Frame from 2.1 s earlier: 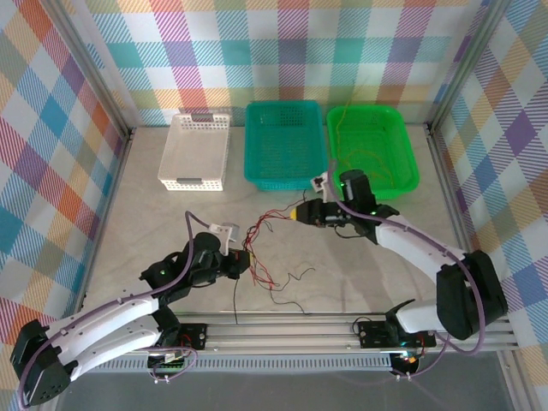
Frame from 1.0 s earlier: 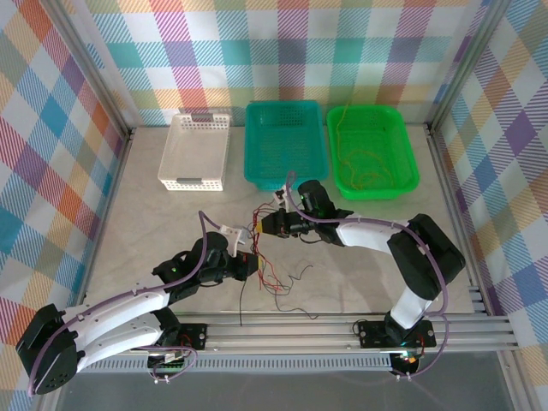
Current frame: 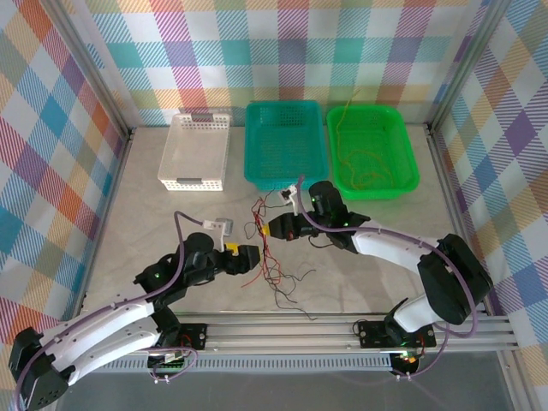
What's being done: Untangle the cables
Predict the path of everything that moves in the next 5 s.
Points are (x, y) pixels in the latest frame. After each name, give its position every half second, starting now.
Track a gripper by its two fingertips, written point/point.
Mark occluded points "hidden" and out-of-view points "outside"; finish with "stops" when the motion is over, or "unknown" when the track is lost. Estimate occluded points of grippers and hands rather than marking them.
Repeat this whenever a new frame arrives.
red cable: (264, 246) (263, 248) (262, 250) (259, 252) (251, 254) (244, 257) (246, 252) (249, 248) (254, 243) stops
red cable: (266, 245) (265, 247) (264, 248) (261, 249) (254, 249) (248, 251) (249, 247) (252, 244) (257, 238) (261, 232) (260, 233)
red cable: (267, 245) (266, 246) (265, 248) (262, 248) (255, 249) (249, 250) (251, 247) (254, 244) (259, 238) (262, 232) (262, 233)
black cable: (272, 253) (273, 255) (274, 256) (272, 257) (267, 260) (261, 263) (262, 261) (264, 258) (268, 253) (271, 249) (271, 249)
black cable: (275, 271) (275, 272) (274, 273) (273, 273) (268, 274) (261, 276) (262, 274) (264, 273) (267, 270) stops
black cable: (263, 241) (263, 243) (263, 244) (261, 244) (255, 245) (248, 249) (249, 245) (253, 243) (259, 238) (263, 233) (263, 233)
robot's left gripper: (238, 246)/(259, 248) (239, 230)/(255, 226) (250, 232)/(256, 229) (257, 226)/(257, 226) (242, 228)/(243, 227) (243, 232)/(243, 232) (245, 227)/(245, 227) (244, 226)/(247, 224) (237, 233)/(248, 225) (246, 235)/(251, 230) (254, 243)/(258, 239)
robot's right gripper: (263, 230)/(264, 230) (263, 237)/(263, 236) (262, 236)/(262, 236) (259, 239)/(259, 239) (265, 234)/(266, 234) (252, 244)/(255, 242) (248, 249)/(251, 247) (249, 244)/(249, 244) (258, 237)/(259, 237) stops

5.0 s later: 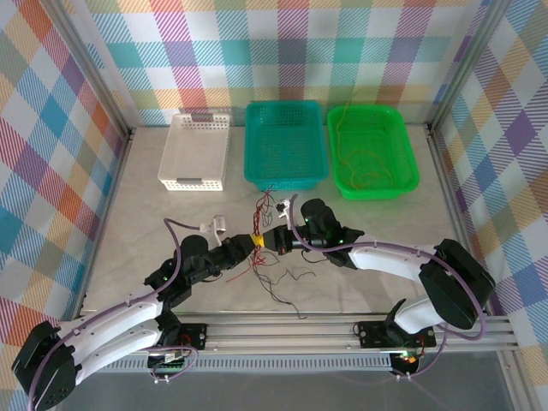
red cable: (257, 242) (242, 242) (228, 241) (196, 209) (184, 164) (221, 153) (256, 157) (264, 159) (246, 140) (281, 116) (280, 131)
red cable: (260, 233) (281, 229) (302, 226) (329, 227) (334, 228) (326, 234) (318, 247) (317, 250) (317, 251) (319, 247) (322, 247)
red cable: (262, 233) (286, 228) (310, 224) (338, 227) (346, 231) (334, 235) (326, 244) (325, 246) (325, 246) (326, 241) (330, 244)
black cable: (271, 249) (279, 240) (287, 231) (304, 234) (310, 225) (294, 226) (284, 232) (284, 234) (287, 234) (303, 222) (313, 213)
black cable: (270, 267) (275, 258) (281, 249) (291, 246) (291, 229) (279, 238) (269, 241) (267, 241) (265, 242) (298, 233) (305, 232)
black cable: (263, 233) (278, 228) (294, 223) (321, 225) (329, 222) (319, 227) (310, 238) (308, 240) (309, 240) (318, 233) (322, 233)
robot's left gripper: (254, 243)/(258, 239) (246, 240)/(246, 240) (216, 242)/(216, 242) (184, 213)/(184, 213) (181, 165)/(181, 165) (208, 154)/(208, 154) (248, 161)/(248, 161) (256, 164)/(256, 164) (232, 152)/(232, 152) (270, 119)/(270, 119) (288, 127)/(288, 127)
robot's right gripper: (259, 238)/(260, 238) (268, 233)/(268, 233) (325, 218)/(326, 218) (360, 231)/(360, 231) (365, 237)/(366, 237) (347, 234)/(353, 237) (300, 227)/(312, 220) (284, 219)/(288, 216) (307, 219)/(307, 219) (329, 198)/(330, 198) (344, 178)/(344, 177)

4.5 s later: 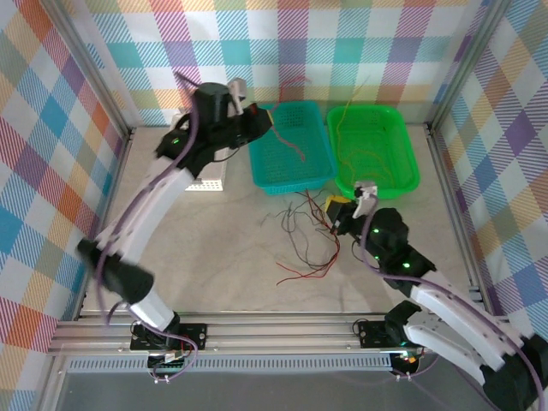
red cable: (281, 116) (280, 131) (280, 145) (279, 156) stops
red cable: (319, 247) (322, 247) (326, 248) (329, 248) (329, 249) (330, 249) (330, 250) (329, 250) (327, 249) (320, 250) (319, 253)
red cable: (326, 241) (330, 244) (334, 247) (337, 250) (338, 254) (339, 258) (339, 259) (338, 259) (336, 259) (329, 262) (328, 265)
black cable: (303, 222) (313, 213) (322, 204) (327, 196) (314, 194) (303, 194) (296, 198) (287, 197) (274, 190) (268, 183) (218, 148)
black cable: (298, 233) (305, 232) (313, 231) (318, 230) (315, 229) (313, 232) (310, 238) (307, 238) (305, 234) stops
black cable: (318, 233) (322, 233) (326, 233) (329, 233) (329, 235) (330, 237) (329, 237) (328, 237) (326, 236) (320, 234) (320, 233)
robot's left gripper: (269, 118)/(269, 118) (288, 126)/(288, 126) (278, 158)/(278, 158) (267, 150)/(292, 141) (260, 159)/(283, 151) (289, 183)/(301, 184) (302, 192)/(316, 202) (300, 192)/(300, 192) (275, 177)/(275, 177) (264, 169)/(264, 169) (178, 102)/(178, 102)
robot's right gripper: (328, 198)/(329, 198) (344, 178)/(344, 178) (355, 155)/(356, 155) (343, 152)/(343, 152) (329, 143)/(330, 143) (308, 151)/(309, 151) (299, 165)/(299, 165) (299, 171)/(300, 171) (308, 228)/(321, 225) (305, 240)/(305, 240) (305, 251)/(306, 251)

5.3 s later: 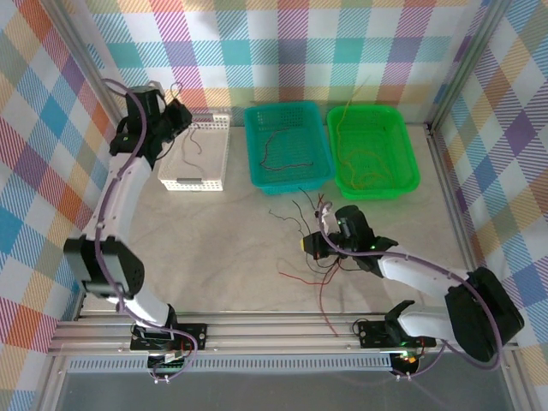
red cable: (319, 255) (299, 262) (301, 266) (300, 266) (300, 266) (299, 265) (293, 262) (290, 257) (288, 252) (285, 252) (280, 252)
red cable: (327, 267) (304, 271) (310, 276) (310, 276) (309, 276) (308, 277) (301, 269) (294, 260) (289, 252) (284, 251) (279, 251)
black cable: (188, 128) (200, 146) (194, 125) (184, 105) (175, 88) (192, 117) (201, 143) (206, 159) stops
black cable: (301, 237) (305, 243) (303, 244) (303, 244) (302, 244) (300, 244) (294, 240) (289, 233) (286, 226) (283, 227) (281, 232)
black cable: (319, 233) (312, 228) (313, 233) (312, 233) (311, 233) (307, 235) (303, 227) (297, 217) (293, 209) (292, 210) (292, 214)
robot's left gripper: (185, 113)/(185, 113) (194, 123)/(194, 123) (181, 87)/(181, 87) (179, 82)/(179, 82) (168, 65)/(168, 65) (182, 92)/(182, 92) (198, 133)/(200, 131) (199, 157)/(218, 141) (251, 203)/(268, 200) (273, 235)/(289, 240) (278, 235)/(278, 235)
robot's right gripper: (301, 242)/(302, 242) (302, 235)/(303, 234) (301, 238)/(302, 238) (300, 237)/(301, 237) (298, 238)/(299, 238) (294, 239)/(294, 239) (291, 237)/(291, 237) (285, 219)/(286, 219) (277, 209)/(278, 209) stops

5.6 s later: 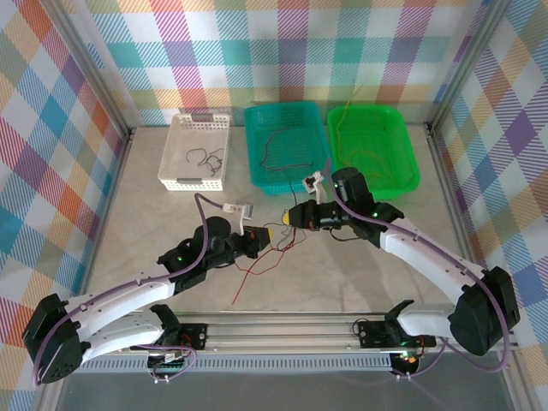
red cable: (275, 252) (276, 252) (274, 252) (268, 250) (266, 245) (277, 243) (295, 242) (307, 237) (303, 227) (267, 227) (155, 234)
red cable: (271, 251) (271, 251) (264, 248) (258, 246) (258, 243) (297, 243) (359, 245) (406, 233) (418, 214) (405, 224) (394, 231)
black cable: (278, 237) (267, 234) (257, 231) (247, 230) (243, 229) (237, 226) (226, 222) (219, 220) (210, 213) (173, 188) (118, 176)
black cable: (291, 218) (295, 227) (289, 230) (281, 231) (279, 229) (290, 231) (306, 234) (325, 234) (339, 233) (330, 238) (317, 242)
robot's left gripper: (270, 230)/(270, 230) (270, 230)/(270, 230) (269, 229)/(269, 229) (246, 218)/(246, 218) (246, 219)/(246, 219) (241, 218)/(241, 218) (196, 202)/(196, 202) (174, 198)/(174, 198) (156, 191)/(156, 191) (121, 148)/(121, 148) (77, 130)/(77, 130)
robot's right gripper: (285, 218)/(287, 219) (285, 225)/(290, 226) (277, 234)/(283, 235) (273, 256)/(281, 254) (253, 261)/(262, 258) (264, 250)/(264, 250) (323, 240)/(324, 240) (370, 247)/(371, 247) (384, 217)/(385, 217) (368, 236)/(368, 236) (365, 241)/(366, 242)

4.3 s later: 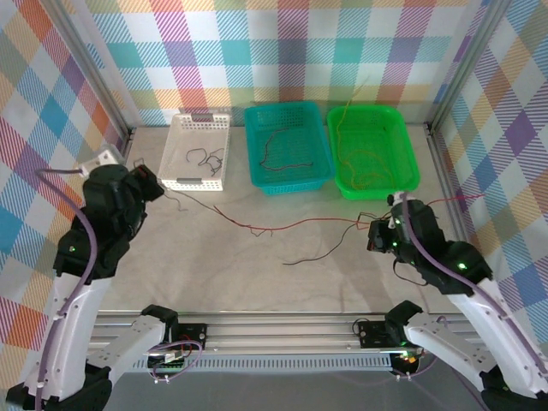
red cable: (292, 224) (213, 231) (118, 238) (204, 242) stops
red cable: (413, 213) (396, 233) (381, 222) (335, 202) (321, 213) (307, 224) (299, 225) (292, 225) (289, 224) stops
black cable: (198, 204) (138, 174) (121, 172) (212, 149) (213, 145) (213, 140) (208, 131) (202, 120) (202, 123) (205, 136) (209, 149)
black cable: (341, 237) (319, 240) (311, 241) (294, 235) (287, 240) (281, 246) (277, 248) (275, 251) stops
robot's left gripper: (144, 170)/(144, 170) (86, 135)/(86, 135) (128, 118)/(128, 118) (185, 114)/(185, 114) (189, 116)/(189, 116) (187, 97)/(187, 97) (168, 48)/(168, 48) (170, 63)/(170, 63) (184, 89)/(184, 89) (197, 133)/(200, 130) (192, 154)/(209, 139)
robot's right gripper: (373, 225)/(374, 225) (364, 240)/(365, 240) (354, 221)/(355, 221) (314, 200)/(314, 200) (300, 218)/(301, 218) (295, 231)/(296, 231) (292, 234)/(293, 234) (284, 230)/(285, 230) stops

